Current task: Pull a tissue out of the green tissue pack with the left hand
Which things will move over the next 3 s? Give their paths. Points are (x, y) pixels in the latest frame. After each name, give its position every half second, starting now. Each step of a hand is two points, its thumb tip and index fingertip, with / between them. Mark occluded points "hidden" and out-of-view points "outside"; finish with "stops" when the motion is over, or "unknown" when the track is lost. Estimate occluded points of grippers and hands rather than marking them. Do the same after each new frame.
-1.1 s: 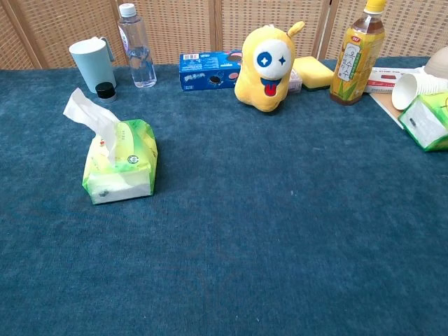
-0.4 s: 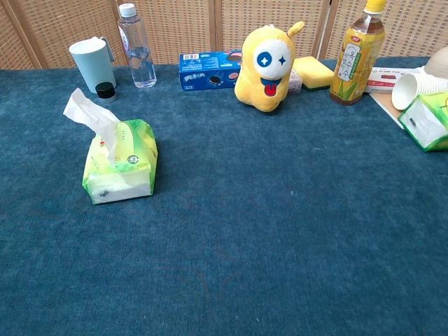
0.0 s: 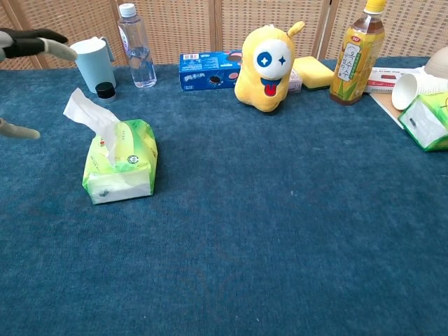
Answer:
white tissue: (97, 120) (97, 120) (96, 120) (78, 76) (68, 76) (63, 192) (34, 244)
left robot hand: (38, 135)/(75, 57) (85, 141)/(117, 91) (95, 125)/(96, 106) (94, 113)/(82, 99) outside (15, 118)/(4, 108) outside

